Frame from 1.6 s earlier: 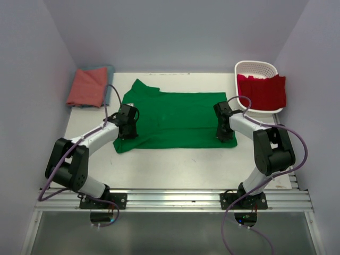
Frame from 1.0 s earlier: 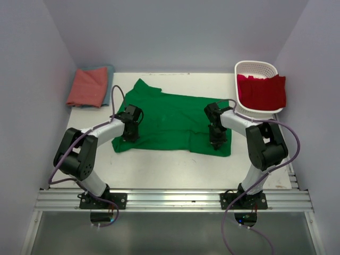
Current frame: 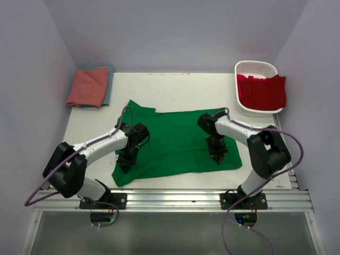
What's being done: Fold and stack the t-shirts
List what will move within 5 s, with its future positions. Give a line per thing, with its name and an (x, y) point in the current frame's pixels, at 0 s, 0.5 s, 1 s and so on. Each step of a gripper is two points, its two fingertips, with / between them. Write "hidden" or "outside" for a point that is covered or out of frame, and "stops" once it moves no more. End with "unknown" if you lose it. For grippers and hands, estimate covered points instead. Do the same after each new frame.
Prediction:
robot's left gripper: (127, 172)/(127, 172) (128, 122)/(133, 122) (122, 107)/(126, 106) (122, 99)/(128, 97) (132, 103)/(137, 100) (135, 102)/(135, 102) (133, 95)/(133, 95) (133, 96)/(133, 96) (131, 97)/(131, 97) (125, 101)/(125, 101) (122, 122)/(122, 122)
robot's right gripper: (219, 163)/(219, 163) (212, 126)/(228, 125) (207, 121)/(225, 120) (209, 125)/(227, 124) (210, 125)/(227, 124) (218, 120)/(233, 121) (217, 105)/(227, 108) (221, 108)/(226, 109) (224, 109)/(224, 109) (230, 106)/(230, 106) (233, 122)/(233, 122)

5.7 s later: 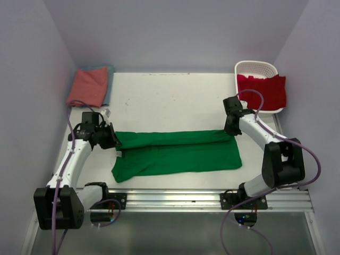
green t-shirt: (176, 153) (176, 153) (176, 153) (177, 153) (176, 139) (173, 126) (172, 131) (170, 135) stops
robot's left gripper: (121, 144)/(121, 144) (114, 151)/(130, 146) (123, 139)/(130, 136) (135, 150)/(137, 149) (143, 133)/(144, 132) (142, 110)/(143, 108) (145, 103)/(147, 102) (152, 99)/(153, 98) (156, 95)/(158, 93) (146, 73)/(151, 72) (143, 123)/(148, 122)
robot's right gripper: (231, 134)/(231, 134) (226, 134)/(240, 136) (218, 129)/(218, 129) (215, 135)/(215, 135) (215, 130)/(215, 130) (215, 124)/(215, 124) (213, 144)/(213, 144) (201, 165)/(201, 165) (197, 181)/(197, 181) (181, 144)/(196, 142) (174, 104)/(183, 104)

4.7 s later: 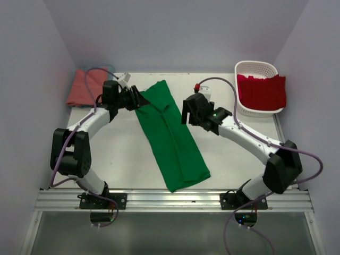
green t-shirt: (169, 136) (169, 136) (169, 136) (170, 136) (171, 136) (172, 136) (174, 140) (175, 148) stops
robot's left gripper: (145, 104)/(150, 102) (136, 125)/(141, 125) (132, 135)/(138, 134) (131, 137)/(137, 136) (131, 137)/(137, 136) (132, 140)/(138, 139) (134, 142)/(139, 142) stops
robot's right gripper: (185, 118)/(200, 119) (165, 100)/(172, 101) (162, 102)/(166, 102) (163, 103)/(164, 103) (167, 103)/(173, 104) (178, 113)/(182, 113) (184, 120)/(184, 120) (186, 133)/(186, 133) (183, 102)/(191, 103) (182, 113)/(188, 114) (183, 115)/(189, 116)

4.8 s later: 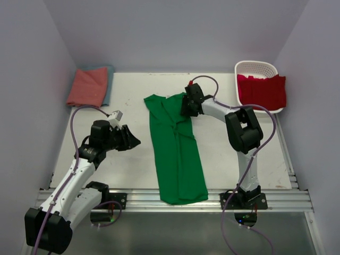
robot's left gripper: (134, 142)/(140, 141) (138, 139)/(141, 139) (145, 137)/(149, 136) (145, 134)/(149, 134) stops
robot's right gripper: (182, 114)/(187, 115) (184, 111)/(188, 111) (182, 117)/(187, 118) (184, 120)/(184, 120) (182, 115)/(182, 115) (170, 110)/(172, 110) (170, 112)/(176, 111) (173, 109)/(176, 108) (173, 112)/(176, 111) (175, 112)/(175, 112) (175, 109)/(178, 109)

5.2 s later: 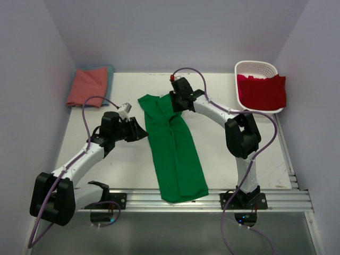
robot's left gripper: (144, 134)/(148, 134) (144, 135)/(147, 134) (143, 134)/(147, 134) (143, 134)/(147, 133) (143, 134)/(147, 133) (143, 134)/(147, 133) (143, 134)/(146, 133) (142, 134)/(146, 133) (143, 129)/(147, 129) (162, 97)/(162, 97) (163, 106)/(163, 106)
robot's right gripper: (174, 109)/(178, 108) (175, 110)/(178, 109) (176, 110)/(176, 110) (164, 112)/(164, 112) (160, 118)/(160, 118) (157, 122)/(157, 122) (154, 125)/(154, 125) (152, 121)/(152, 121) (155, 119)/(164, 116) (173, 107)/(173, 107) (175, 121)/(175, 121)

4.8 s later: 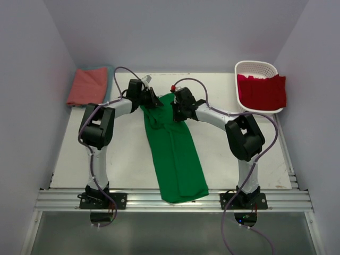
green t-shirt: (174, 149) (176, 146) (176, 138) (175, 134) stops
robot's left gripper: (163, 105)/(163, 105) (164, 106)/(164, 106) (162, 95)/(162, 95) (149, 83)/(149, 83) (156, 92)/(156, 92) (151, 93)/(152, 93) (148, 93)/(154, 92) (153, 92)/(156, 91) (153, 94)/(158, 92) (156, 95)/(156, 95) (154, 91)/(154, 91)
robot's right gripper: (174, 119)/(174, 119) (180, 118)/(180, 118) (191, 119)/(191, 119) (196, 120)/(196, 120) (185, 116)/(185, 116) (181, 122)/(181, 122) (181, 126)/(181, 126) stops

